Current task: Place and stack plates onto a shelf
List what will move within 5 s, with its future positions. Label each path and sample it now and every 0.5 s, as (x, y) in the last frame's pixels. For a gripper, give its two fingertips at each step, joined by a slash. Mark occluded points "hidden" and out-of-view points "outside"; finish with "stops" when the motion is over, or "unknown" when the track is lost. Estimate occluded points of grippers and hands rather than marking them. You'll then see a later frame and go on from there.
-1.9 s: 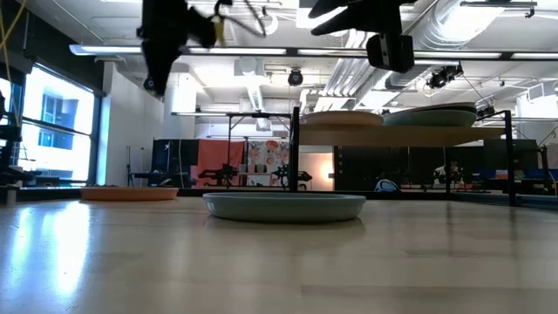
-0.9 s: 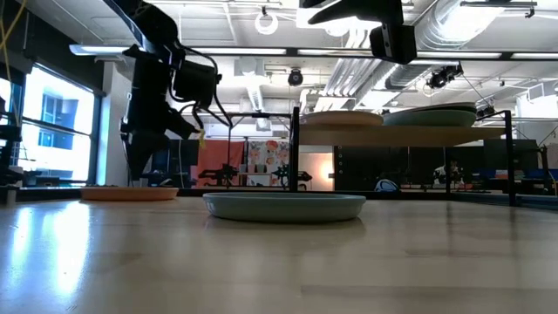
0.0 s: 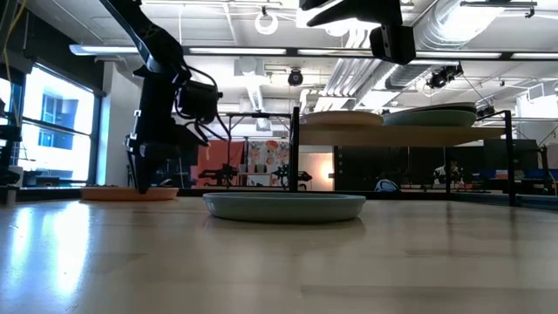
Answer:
orange plate: (129, 193) (126, 188) (123, 183) (113, 155) (138, 106) (189, 60) (218, 46) (233, 52) (248, 58) (255, 54) (262, 53)
robot's left gripper: (140, 190)/(143, 193) (142, 194)/(143, 195) (127, 188)/(127, 188) (108, 148)/(108, 148) (111, 91)/(111, 91) (155, 39)/(155, 39) (169, 52)/(169, 52) (188, 62)/(188, 62) (202, 63)/(202, 63) (214, 59)/(214, 59) (218, 61)/(216, 62)
robot's right gripper: (306, 13)/(309, 21) (306, 13)/(309, 21) (297, 9)/(300, 17) outside (263, 5)/(265, 11) outside outside/(293, 9) (300, 40)/(308, 48) (298, 48)/(306, 56) (299, 51)/(303, 56) (305, 57)/(305, 57)

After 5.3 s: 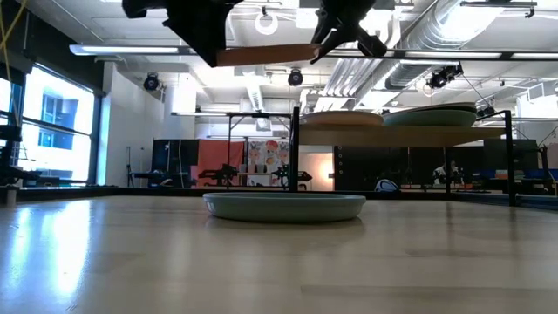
orange plate: (268, 55) (293, 85) (315, 89) (337, 93) (344, 99) (343, 103) (342, 106) (342, 109) (342, 112) (341, 115) (338, 117)
robot's left gripper: (224, 63)/(217, 66) (229, 60)/(224, 63) (230, 65)/(227, 69) (234, 75)/(234, 79) (239, 83)/(242, 85) (239, 83)/(242, 85) (239, 83)/(242, 85) (239, 83)/(242, 85) (238, 84)/(241, 86) stops
robot's right gripper: (308, 59)/(308, 59) (334, 82)/(334, 82) (348, 91)/(348, 91) (365, 97)/(365, 97) (371, 100)/(371, 100) (369, 102)/(369, 102) (369, 103)/(371, 103) (365, 101)/(369, 104) (365, 89)/(369, 94) (355, 104)/(359, 108) (354, 118)/(359, 121)

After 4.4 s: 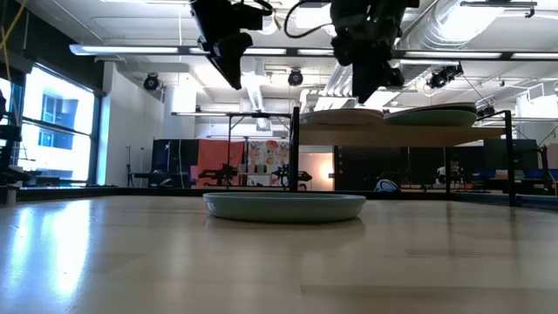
green plate: (284, 207) (284, 207) (284, 207) (284, 207) (284, 207) (284, 207) (285, 207) (285, 208) (294, 197) (304, 149) (312, 100)
robot's left gripper: (236, 86)/(239, 88) (236, 87)/(239, 89) (230, 91)/(233, 92) (183, 110)/(185, 112) (131, 121)/(130, 124) (95, 101)/(93, 102) (74, 89)/(71, 88) (74, 89)/(71, 88) (91, 92)/(88, 92) (120, 99)/(119, 99) (134, 106)/(136, 107)
robot's right gripper: (357, 97)/(361, 101) (353, 117)/(358, 120) (355, 108)/(360, 112) (358, 93)/(364, 97) (357, 111)/(366, 114) (353, 165)/(364, 166) (354, 198)/(365, 197) (353, 209)/(358, 209) (362, 197)/(362, 197) (353, 130)/(353, 130) (352, 87)/(352, 87)

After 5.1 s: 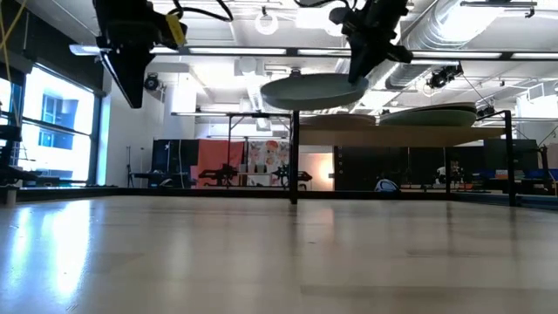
green plate: (314, 92) (323, 98) (333, 104) (338, 107) (338, 107) (340, 108) stops
robot's left gripper: (137, 108)/(139, 108) (155, 111)/(159, 111) (158, 114)/(164, 114) (158, 115)/(164, 115) (158, 116)/(163, 115) (158, 116)/(163, 115) (161, 115)/(167, 115) (159, 113)/(164, 110) (109, 98)/(105, 92) (5, 83)/outside outside
robot's right gripper: (352, 84)/(352, 84) (357, 87)/(357, 87) (363, 105)/(363, 105) (367, 107)/(367, 107) (367, 107)/(367, 107) (368, 108)/(368, 108) (366, 107)/(371, 109) (355, 81)/(359, 86) (343, 58)/(348, 65) (334, 30)/(339, 39) outside/(333, 6)

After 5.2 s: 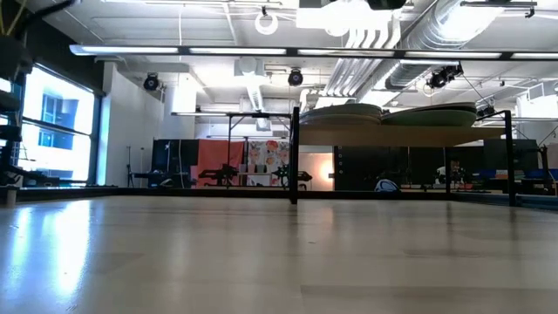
white plate: hidden hidden hidden hidden (208, 80) (238, 68) (257, 67) (273, 65) (284, 67) (288, 66) (305, 73)
robot's left gripper: outside outside outside outside (147, 101)/(147, 101) (214, 63)/(214, 63) (224, 68)/(224, 68) (241, 70)/(241, 70) (245, 67)/(245, 67) (249, 64)/(252, 63) (251, 51)/(258, 46)
robot's right gripper: outside outside outside outside/(330, 8) (317, 18)/(328, 31) (318, 42)/(328, 51) (315, 48)/(324, 56) (311, 46)/(319, 54) (316, 51)/(318, 53) (323, 57)/(323, 57) (334, 68)/(334, 68)

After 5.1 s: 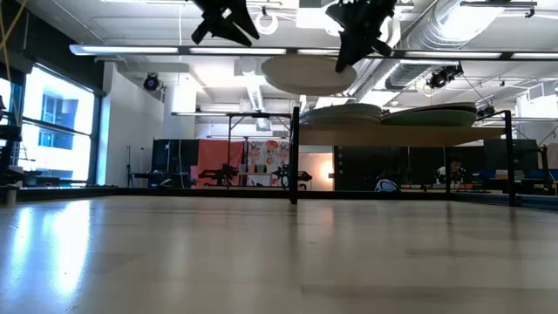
white plate: (309, 75) (327, 88) (338, 99) (339, 106) stops
robot's left gripper: (252, 45)/(258, 39) (248, 44)/(254, 38) (247, 44)/(253, 39) (247, 44)/(253, 40) (243, 49)/(248, 45) stops
robot's right gripper: (338, 71)/(338, 71) (354, 82)/(354, 82) (362, 102)/(362, 102) (368, 106)/(368, 106) stops

